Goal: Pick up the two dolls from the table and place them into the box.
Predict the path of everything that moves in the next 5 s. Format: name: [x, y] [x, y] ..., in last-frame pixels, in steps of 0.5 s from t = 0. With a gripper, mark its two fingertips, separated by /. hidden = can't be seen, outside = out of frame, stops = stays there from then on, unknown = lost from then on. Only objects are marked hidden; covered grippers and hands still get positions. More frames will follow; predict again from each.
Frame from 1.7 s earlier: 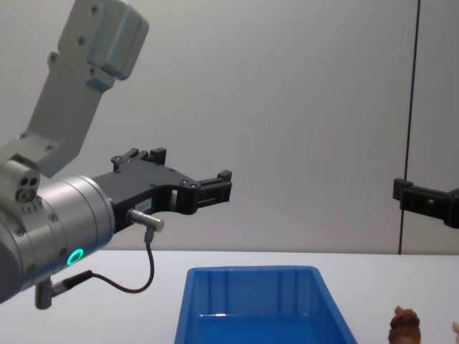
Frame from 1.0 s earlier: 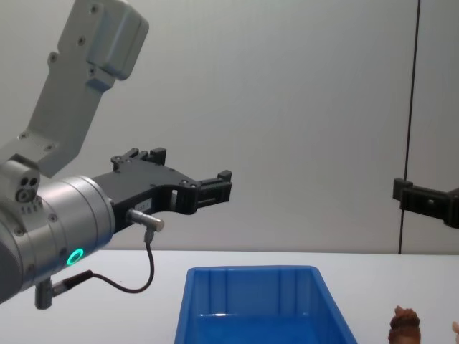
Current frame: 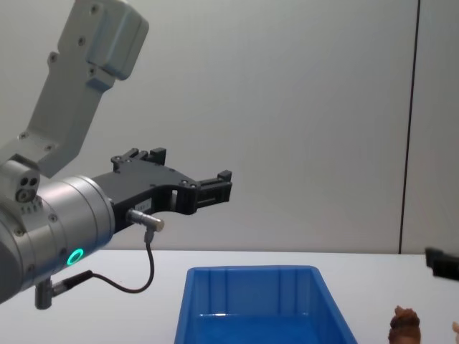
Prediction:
pink animal figurine: [458, 338] [458, 338] [458, 338] [458, 338] [449, 308] [436, 270] [424, 233] [357, 217] [308, 211] hidden hidden
right gripper: [430, 260]/[458, 262] [437, 300]/[458, 300] [445, 340]/[458, 339] outside outside outside [400, 232]/[420, 226] [338, 224]/[356, 218] [273, 231]/[302, 222] [262, 252]/[312, 239] [303, 263]/[359, 251]

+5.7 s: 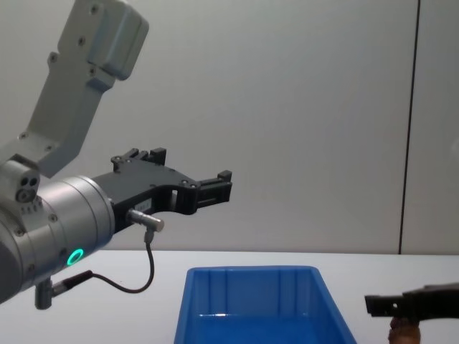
brown lion figurine: [404, 330] [404, 330] [404, 328] [393, 321] [341, 322] [290, 324] [259, 328] [234, 331] [224, 333] stops
left gripper: [161, 158]/[226, 185] [161, 158]/[226, 185] [161, 158]/[226, 185] [161, 158]/[226, 185] [161, 158]/[226, 185] [161, 158]/[226, 185] [161, 158]/[226, 185] [161, 158]/[226, 185] [147, 170]/[213, 198] [104, 209]/[171, 236] [90, 260]/[153, 288]
right gripper: [369, 305]/[427, 295] [378, 332]/[430, 323] [383, 338]/[418, 331] [376, 317]/[397, 312] [330, 286]/[359, 280] [283, 256]/[320, 249] [294, 252]/[337, 242] [319, 255]/[368, 242] [339, 255]/[391, 240] [348, 254]/[400, 239] [350, 253]/[402, 239]

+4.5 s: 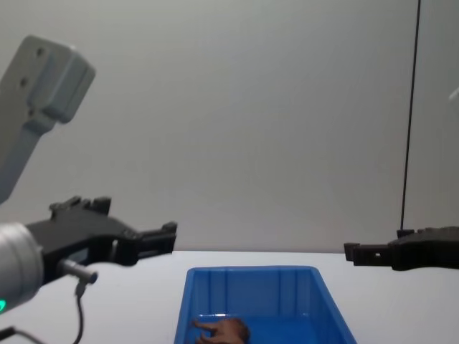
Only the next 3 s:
left gripper: [104, 209]/[171, 236] [90, 260]/[153, 288] [83, 309]/[141, 335] [86, 338]/[137, 343] outside outside [143, 269]/[172, 284]

